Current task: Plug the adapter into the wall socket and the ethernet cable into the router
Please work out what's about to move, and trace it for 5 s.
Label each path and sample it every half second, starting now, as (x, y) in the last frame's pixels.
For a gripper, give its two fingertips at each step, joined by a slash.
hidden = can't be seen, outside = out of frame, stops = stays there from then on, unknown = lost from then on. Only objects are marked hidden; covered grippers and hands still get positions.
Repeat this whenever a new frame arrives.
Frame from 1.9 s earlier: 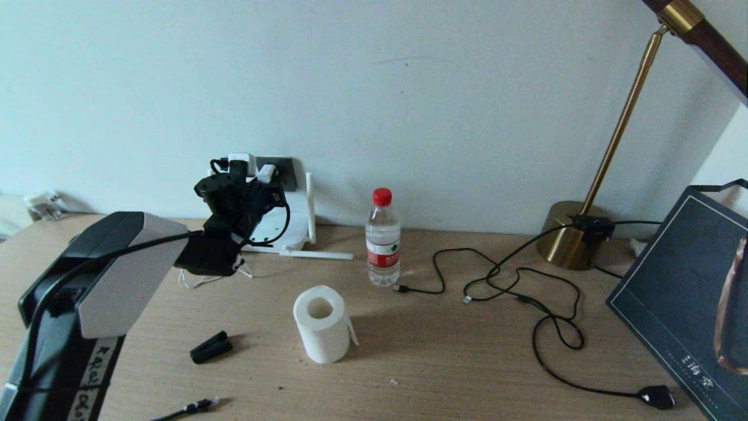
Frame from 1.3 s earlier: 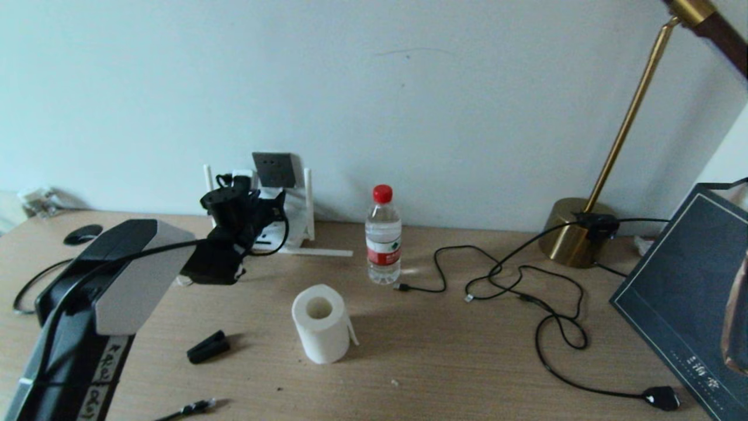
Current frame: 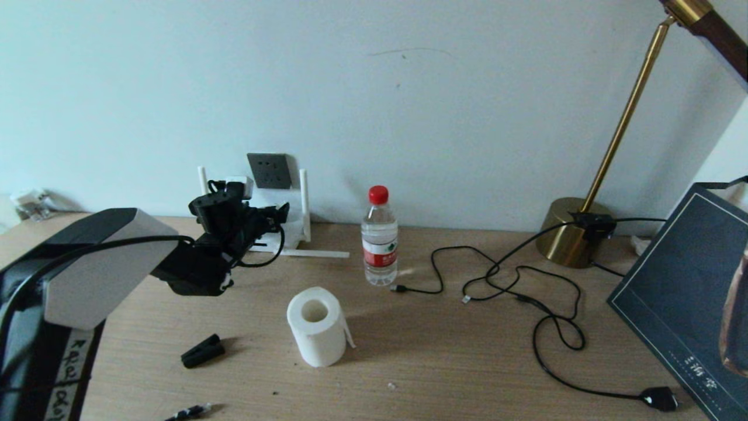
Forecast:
white power adapter: (264, 214) (268, 217) (270, 215) (247, 197) (237, 234) (234, 298) (230, 363) (236, 362) (242, 362) (240, 365) (240, 368)
left gripper: (249, 203)/(289, 203) (253, 210)/(288, 207) (257, 213)/(282, 212) (238, 191)/(262, 192) (234, 223)/(254, 226) (238, 282)/(254, 287) (242, 340)/(254, 349) (248, 340)/(260, 347) (252, 338)/(265, 345) (242, 333)/(261, 347) (234, 321)/(261, 337)

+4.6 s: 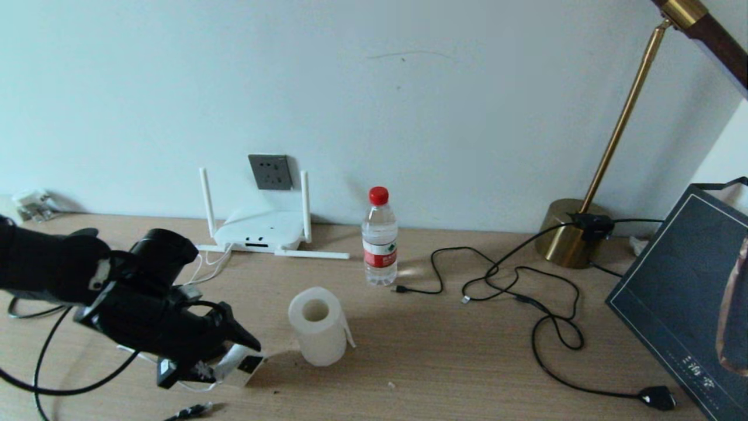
white power adapter: (240, 366) (240, 368) (241, 370) (242, 372) (242, 372) (242, 372) (242, 372) (242, 372) (242, 372) (242, 370) (244, 338)
left gripper: (240, 332)/(261, 347) (233, 318)/(262, 335) (226, 303)/(262, 322) (222, 291)/(256, 308) (223, 293)/(247, 328) (227, 320)/(249, 387) (227, 352)/(244, 419) (231, 349)/(247, 415) (239, 342)/(252, 406) (246, 341)/(253, 404) (248, 317)/(257, 360)

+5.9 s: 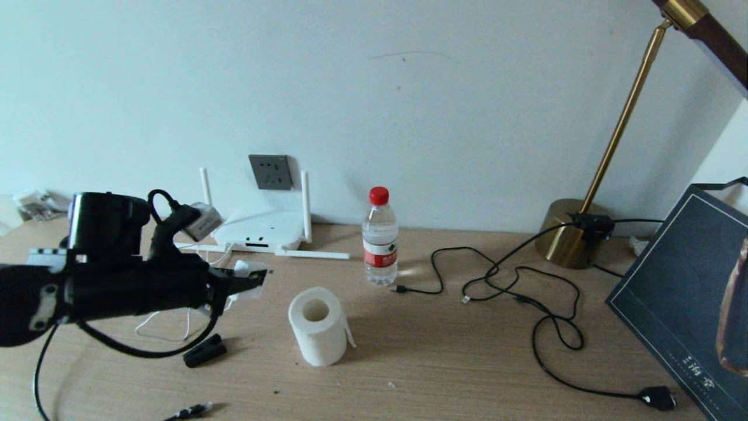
white power adapter: (248, 280) (235, 235) (225, 196) (242, 195) (252, 190) (254, 185) (255, 180) (258, 177) stops
left gripper: (251, 271)/(265, 277) (231, 230)/(250, 233) (216, 194)/(239, 194) (233, 195)/(255, 194) (241, 191)/(264, 190) (243, 186)/(267, 185) (244, 181)/(267, 180) (247, 179)/(270, 178) stops

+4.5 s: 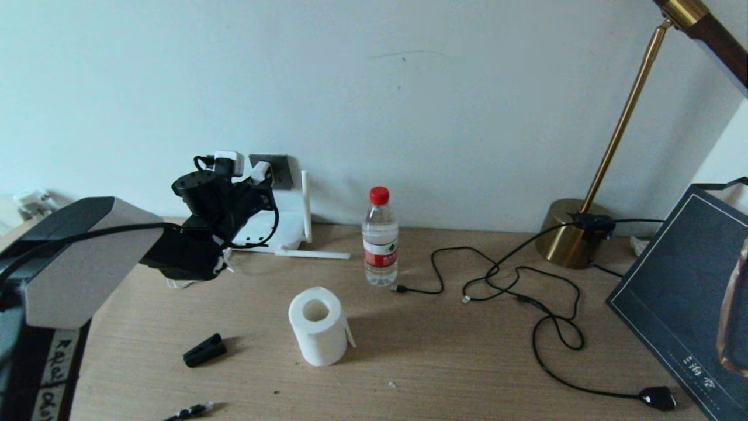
left gripper: (250, 179)/(273, 178) (250, 179)/(273, 178) (250, 179)/(274, 178) (253, 179)/(276, 177) (254, 178)/(277, 176) (254, 178)/(277, 175) (254, 178)/(277, 175) (250, 179)/(283, 175) (249, 182)/(286, 180) (248, 185)/(290, 185) (246, 194)/(290, 196)

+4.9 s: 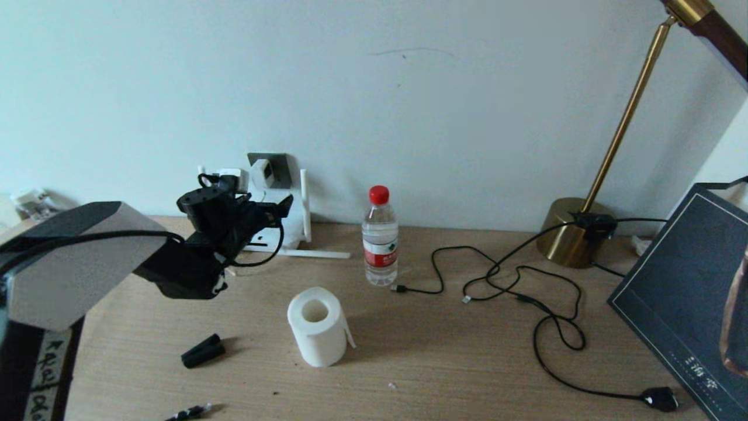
left gripper: (249, 194)/(292, 195) (227, 193)/(277, 198) (199, 224)/(247, 237) (167, 309)/(194, 334) outside (174, 390)/(177, 420) (175, 387)/(174, 420) (177, 384)/(176, 420) (179, 386)/(179, 420) (178, 404)/(180, 420) (182, 412)/(183, 415)

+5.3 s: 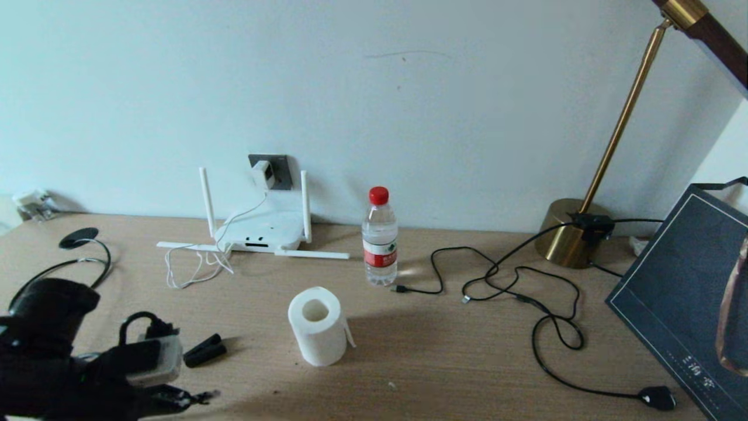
black ethernet cable with clear plug: (187, 401) (222, 361) (257, 322) (290, 288) (311, 280) (335, 279) (359, 282) (383, 285) (392, 288) stops
left gripper: (193, 396)/(189, 406) (228, 355)/(226, 365) (263, 314)/(262, 325) (296, 280)/(296, 291) (320, 275)/(320, 284) (343, 275)/(343, 283) (365, 276)/(365, 284) (388, 278)/(388, 286) (396, 280)/(396, 288) (398, 282)/(398, 291) (400, 284)/(400, 294)
right gripper: outside outside outside outside (614, 251)/(619, 242) (573, 257)/(580, 249) (505, 265)/(514, 260) (437, 274)/(447, 271) (413, 279)/(422, 276) (411, 282)/(417, 278) (408, 284)/(413, 281)

